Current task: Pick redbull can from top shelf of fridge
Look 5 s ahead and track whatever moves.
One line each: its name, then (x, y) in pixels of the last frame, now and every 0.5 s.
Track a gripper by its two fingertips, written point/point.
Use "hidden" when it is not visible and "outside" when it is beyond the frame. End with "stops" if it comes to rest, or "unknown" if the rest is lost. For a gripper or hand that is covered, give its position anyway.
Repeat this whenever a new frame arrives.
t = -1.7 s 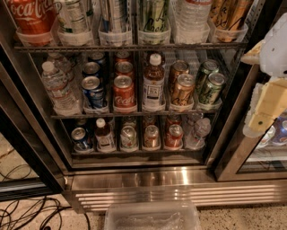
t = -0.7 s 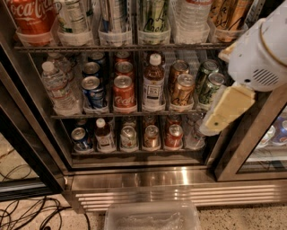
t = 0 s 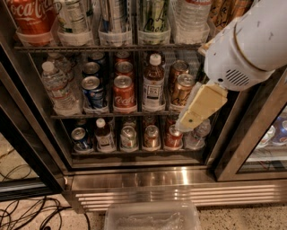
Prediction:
robot gripper with yellow fingers: (179, 129)/(199, 50) (143, 131)/(175, 54) (115, 115)/(164, 45) (91, 90)/(159, 30) (79, 78)/(157, 24) (72, 73)/(154, 22) (72, 68)/(147, 27) (77, 63)/(138, 33) (69, 67)/(142, 31) (66, 67)/(145, 34) (70, 58)/(138, 33)

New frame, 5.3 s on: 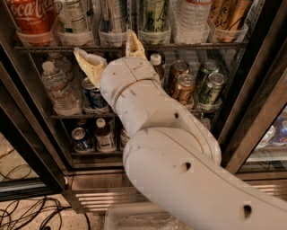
robot gripper with yellow fingers: (75, 49)/(130, 31) (77, 44)/(129, 24) (78, 40)/(127, 19) (84, 29)/(125, 14) (83, 25)/(127, 8) (82, 24)/(130, 4) (78, 24)/(133, 1) (83, 21)/(135, 0) (88, 19)/(135, 0) stops

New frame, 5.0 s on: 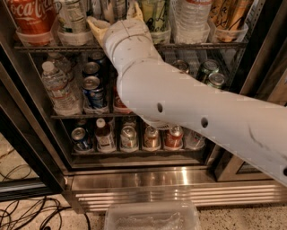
silver and blue Red Bull can: (114, 19) (114, 19) (112, 18) (112, 16) (113, 12) (115, 7) (126, 9) (131, 14) (125, 17) (134, 32) (143, 47)
robot gripper with yellow fingers: (88, 18)/(134, 0) (94, 15)/(126, 1) (95, 13)/(123, 2) (94, 10)/(123, 0) (95, 6)/(124, 0) (96, 2)/(125, 0) (109, 2)/(135, 0) (115, 8)/(142, 2) (106, 11)/(135, 4) (115, 31)/(142, 24) (123, 51)/(149, 44)

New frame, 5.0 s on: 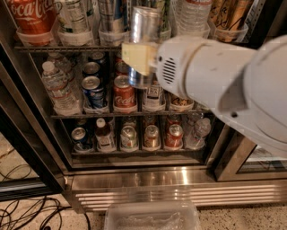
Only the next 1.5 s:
silver and blue Red Bull can: (143, 47) (155, 78) (141, 109) (126, 127)
robot gripper with yellow fingers: (123, 51)/(149, 44) (135, 81)/(163, 74) (121, 113)/(148, 104) (107, 133)/(134, 122)

